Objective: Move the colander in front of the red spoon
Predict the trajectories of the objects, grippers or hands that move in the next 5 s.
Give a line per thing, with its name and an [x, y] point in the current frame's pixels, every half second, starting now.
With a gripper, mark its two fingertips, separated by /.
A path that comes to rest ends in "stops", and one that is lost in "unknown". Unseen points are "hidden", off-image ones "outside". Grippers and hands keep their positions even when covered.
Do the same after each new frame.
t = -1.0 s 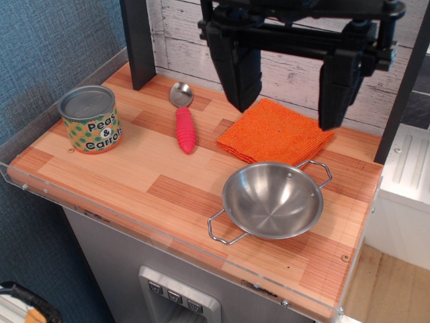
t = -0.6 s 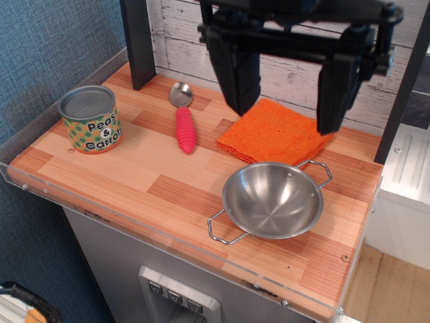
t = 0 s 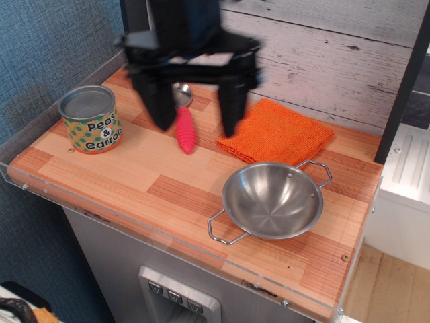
steel colander with two handles: [272, 201] [272, 201] [272, 201] [272, 201] [269, 202] [258, 201] [221, 191] [184, 181] [146, 171] [141, 172] [138, 173]
black robot gripper: [165, 130]/[229, 136] [154, 162]/[206, 165] [175, 188]/[223, 189] [199, 209]/[245, 209] [212, 212]/[239, 212] [213, 209]/[220, 209] [177, 198]/[184, 199] [142, 187]/[149, 188] [106, 176]/[113, 178] [91, 179]/[113, 180] [76, 168]/[112, 168]

